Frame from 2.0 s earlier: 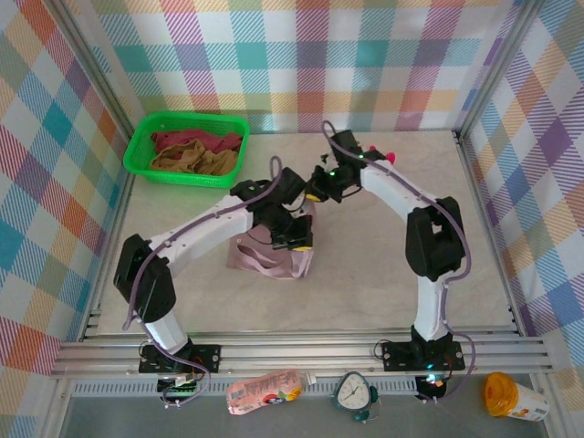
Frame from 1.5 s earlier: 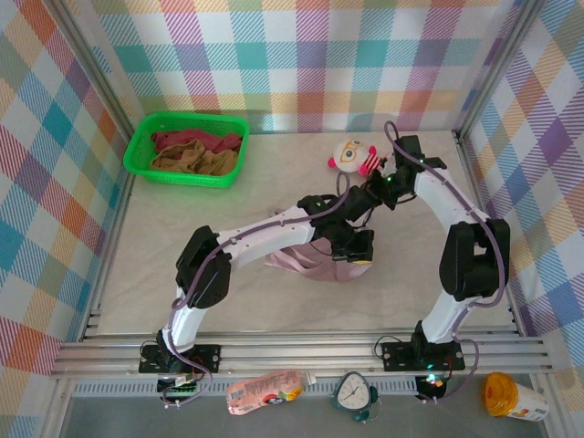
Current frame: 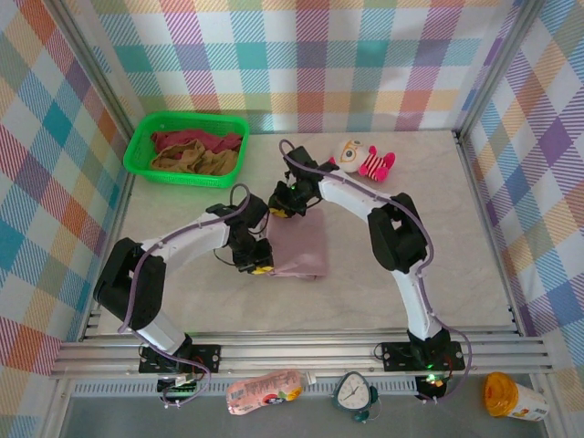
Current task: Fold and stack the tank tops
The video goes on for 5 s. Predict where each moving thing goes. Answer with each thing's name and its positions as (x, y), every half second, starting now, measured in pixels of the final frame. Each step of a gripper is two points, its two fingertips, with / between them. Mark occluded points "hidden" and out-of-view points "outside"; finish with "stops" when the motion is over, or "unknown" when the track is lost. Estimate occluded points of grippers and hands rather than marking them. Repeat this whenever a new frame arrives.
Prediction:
pink tank top: (297, 242) (296, 242) (293, 243) (290, 241) (294, 237) (298, 234) (302, 230) (297, 196) (295, 175) (297, 171) (297, 170)
robot's left gripper: (264, 270)/(269, 268) (253, 263)/(266, 259) (261, 258)/(268, 256) (258, 234)/(265, 235) (253, 225)/(269, 226) (268, 256)/(283, 252) (273, 246)/(276, 246) (262, 200)/(264, 200) (267, 180)/(271, 180) (256, 157)/(272, 158) (192, 150)/(211, 147)
robot's right gripper: (271, 209)/(276, 212) (281, 197)/(291, 201) (290, 216)/(297, 218) (312, 245)/(318, 247) (319, 227)/(332, 226) (319, 228)/(330, 225) (325, 221)/(329, 221) (317, 193)/(319, 193) (322, 172)/(325, 172) (323, 154)/(336, 154) (323, 175)/(341, 174)

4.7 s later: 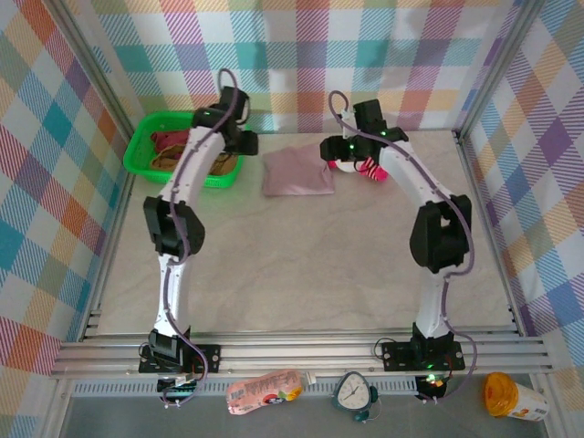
brown tank top: (193, 160) (194, 160) (195, 161) (196, 139) (217, 130) (269, 168) (310, 254) (311, 253) (312, 252) (308, 245) (303, 223)
robot's left gripper: (231, 149)/(250, 149) (196, 158)/(214, 154) (212, 160)/(214, 159) (206, 138)/(207, 138) (180, 76)/(180, 76) (262, 125)/(262, 125) (309, 220)/(322, 218) (272, 237)/(299, 232) (279, 291)/(295, 287) (269, 255)/(269, 255) (217, 198)/(217, 198)
robot's right gripper: (323, 153)/(338, 152) (327, 187)/(347, 186) (332, 194)/(354, 194) (330, 191)/(352, 192) (322, 180)/(342, 184) (330, 178)/(351, 178) (346, 222)/(365, 224) (324, 242)/(340, 244) (306, 240)/(317, 240) (347, 215)/(348, 216) (408, 181)/(408, 181)

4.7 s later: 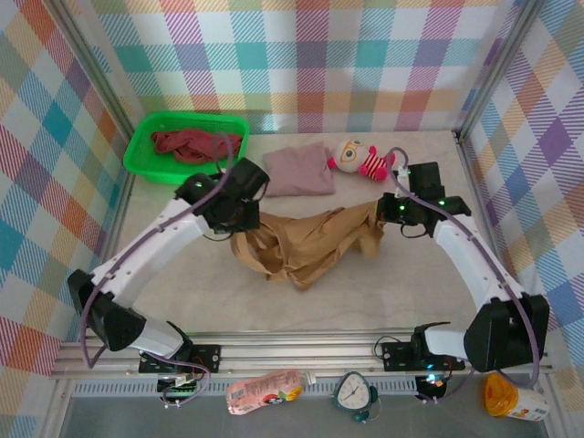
brown tank top: (305, 241) (301, 212) (301, 246) (301, 260) (301, 260) (264, 246) (256, 240) (255, 239) (263, 237) (272, 234) (274, 234)
robot's left gripper: (244, 222)/(244, 222) (208, 213)/(208, 213) (223, 229)/(228, 229) (244, 226)/(265, 224) (262, 264)/(277, 265) (218, 222)/(235, 223) (250, 247)/(271, 246) (284, 280)/(304, 277) (299, 286)/(319, 283) (331, 277)/(351, 278) (293, 270)/(311, 270)
robot's right gripper: (378, 208)/(379, 209) (407, 191)/(408, 191) (379, 235)/(380, 235) (380, 242)/(396, 247) (366, 257)/(373, 260) (302, 271)/(310, 270) (328, 259)/(339, 258) (330, 263)/(338, 262) (331, 252)/(332, 252) (347, 229)/(347, 229) (344, 217)/(345, 217)

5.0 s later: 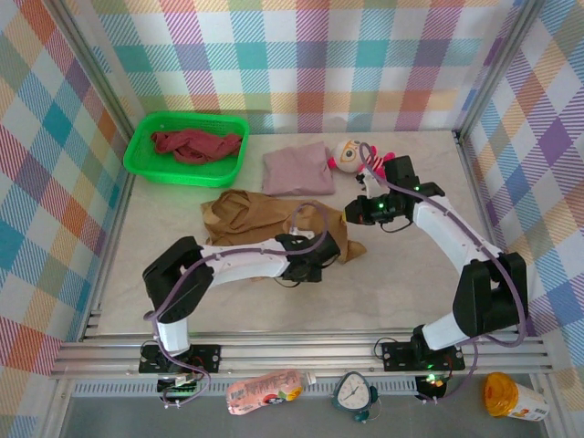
brown tank top: (274, 234) (274, 239) (274, 244) (274, 248) (272, 246) (273, 245) (274, 245) (265, 243) stops
robot's left gripper: (294, 270)/(312, 270) (248, 274)/(261, 274) (201, 264)/(213, 264) (219, 246)/(236, 246) (295, 272)/(315, 275) (325, 294)/(342, 298) (324, 293)/(324, 293) (302, 273)/(302, 273) (269, 260)/(269, 260) (264, 246)/(275, 249) (262, 239)/(281, 239)
robot's right gripper: (344, 217)/(345, 217) (346, 220)/(346, 220) (330, 230)/(330, 230) (339, 234)/(339, 234) (337, 233)/(344, 233) (357, 263)/(367, 266) (355, 265)/(364, 269) (340, 275)/(350, 277) (342, 278)/(352, 279) (343, 278)/(353, 278) (350, 260)/(354, 260)

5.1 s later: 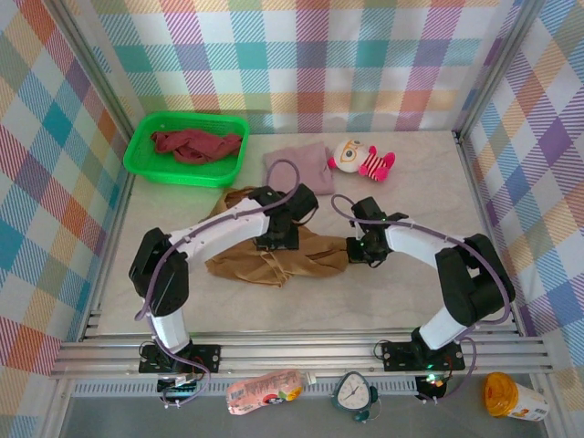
brown tank top: (267, 243) (268, 243) (269, 243) (270, 243) (268, 242) (266, 240) (265, 240) (263, 235) (279, 201) (304, 167) (264, 150)
robot's left gripper: (268, 245)/(287, 244) (263, 243)/(274, 242) (261, 242)/(271, 242) (264, 248)/(273, 248) (267, 240)/(267, 240) (257, 225)/(257, 225) (249, 232)/(249, 232) (241, 222)/(241, 222) (232, 170)/(232, 171) (203, 126)/(203, 126) (160, 117)/(161, 117)
robot's right gripper: (353, 258)/(355, 258) (356, 256)/(356, 256) (353, 254)/(355, 254) (353, 255)/(357, 255) (356, 262)/(364, 262) (353, 265)/(363, 266) (355, 266)/(362, 266) (357, 247)/(357, 247) (378, 168)/(379, 168) (414, 70)/(415, 70) (347, 52)/(348, 51)

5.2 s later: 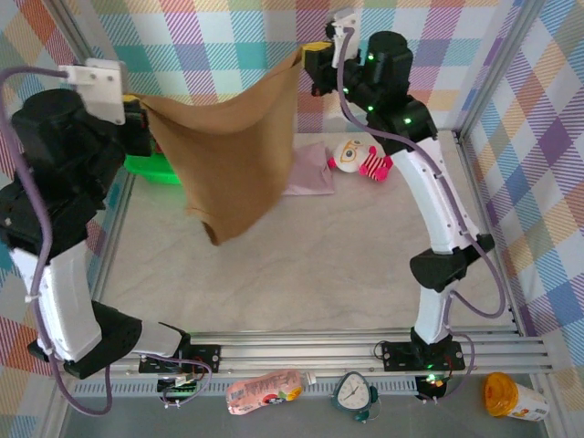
brown tank top: (232, 144) (265, 203) (309, 239) (308, 209) (221, 180) (219, 205) (292, 258) (308, 257) (317, 260) stops
robot's left gripper: (128, 99)/(129, 99) (174, 152)/(175, 152) (340, 266)/(340, 266) (273, 149)/(273, 149) (134, 116)/(135, 116) (277, 236)/(277, 237) (366, 305)/(366, 305) (405, 310)/(405, 310) (409, 305)/(419, 321) (377, 266)/(396, 287) (272, 253)/(298, 258)
robot's right gripper: (307, 48)/(308, 48) (310, 111)/(310, 111) (385, 168)/(386, 168) (346, 94)/(346, 94) (262, 68)/(263, 68) (293, 165)/(293, 164) (356, 182)/(356, 182) (383, 183)/(383, 183) (401, 186)/(414, 185) (401, 186)/(415, 189) (372, 229)/(386, 235)

